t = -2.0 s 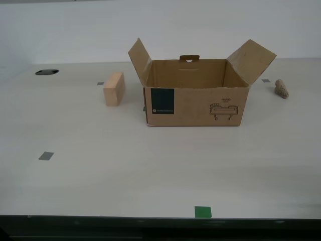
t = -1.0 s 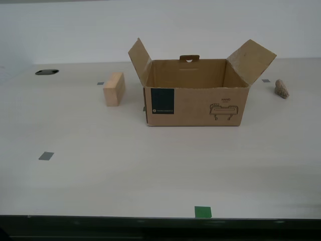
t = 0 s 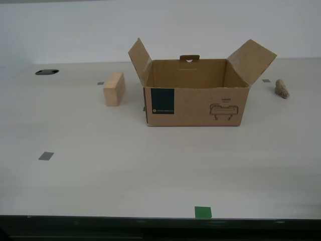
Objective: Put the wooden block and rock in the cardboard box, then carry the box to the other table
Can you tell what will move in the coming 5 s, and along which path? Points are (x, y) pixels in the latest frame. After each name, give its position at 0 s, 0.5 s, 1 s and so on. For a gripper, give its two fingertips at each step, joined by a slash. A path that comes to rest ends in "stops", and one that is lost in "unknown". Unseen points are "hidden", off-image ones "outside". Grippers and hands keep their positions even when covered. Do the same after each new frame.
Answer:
left gripper: outside (78, 3)/(106, 0) (93, 40)/(120, 38) (96, 52)/(122, 50) (99, 64)/(124, 62) (99, 64)/(124, 62) (98, 64)/(123, 61) (100, 72)/(124, 70) (101, 80)/(125, 78) (102, 87)/(126, 85) (102, 87)/(127, 86)
right gripper: outside outside (290, 6)/(320, 5) (289, 26)/(320, 24) (288, 46)/(320, 43) (285, 55)/(315, 52) (281, 64)/(310, 62) (278, 69)/(306, 67) (275, 74)/(301, 73) (272, 79)/(296, 78) (270, 87)/(294, 86)

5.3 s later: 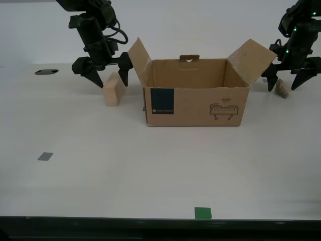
wooden block: (114, 89) (114, 89) (114, 89) (114, 89) (114, 89) (113, 89) (114, 65) (115, 39) (117, 13) (127, 3) (139, 1)
speckled rock: (282, 89) (282, 89) (282, 89) (282, 89) (282, 89) (282, 89) (285, 75) (294, 49) (308, 6) hidden hidden
left gripper: (102, 87)/(127, 86) (99, 91)/(123, 91) (101, 91)/(126, 91) (100, 92)/(125, 92) (103, 93)/(121, 93) (103, 90)/(118, 93) (104, 65)/(120, 69) (103, 39)/(120, 42) (104, 14)/(122, 17) outside outside
right gripper: (269, 91)/(292, 90) (269, 91)/(291, 89) (270, 91)/(290, 89) (271, 91)/(288, 90) (274, 90)/(286, 88) (275, 90)/(286, 87) (278, 76)/(290, 73) (286, 49)/(299, 45) outside outside outside

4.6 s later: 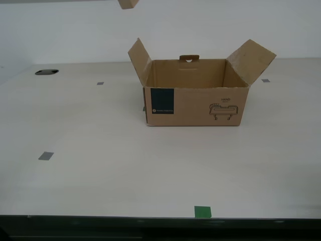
wooden block: (129, 1) (143, 1) (162, 6) (172, 23) (174, 28) (177, 38) (178, 39) (174, 58) (168, 80) (165, 91) (164, 93)
speckled rock: hidden hidden (267, 1) (247, 15) (237, 41) (228, 49) (226, 50) (226, 51) (226, 51) (215, 64) (192, 86)
left gripper: outside outside (149, 8)/(164, 11) (158, 28)/(172, 31) (160, 39)/(174, 40) (164, 50)/(178, 51) (165, 51)/(179, 52) (166, 51)/(181, 52) (166, 51)/(182, 52) (166, 50)/(182, 49) (166, 46)/(183, 43)
right gripper: outside outside outside (235, 11)/(251, 10) (226, 37)/(241, 37) (217, 45)/(232, 44) (215, 45)/(230, 44) (215, 45)/(231, 45) (216, 46)/(232, 46) (214, 46)/(232, 46) (211, 43)/(233, 46)

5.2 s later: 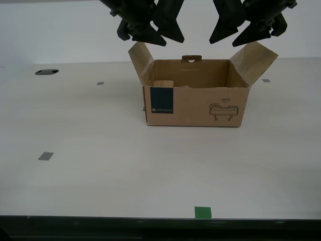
left gripper: (166, 45)/(183, 42) (160, 6)/(180, 1) outside (108, 1)/(128, 0) (111, 18)/(130, 14) (115, 39)/(133, 31) (124, 52)/(142, 43) (134, 62)/(152, 53) (138, 67)/(155, 58) (139, 67)/(159, 61) (139, 64)/(160, 60)
right gripper: (210, 43)/(233, 46) (221, 5)/(249, 10) outside outside outside (268, 27)/(299, 33) (255, 41)/(285, 48) (239, 59)/(267, 66) (234, 63)/(262, 71) (234, 62)/(262, 70) (232, 61)/(260, 68)

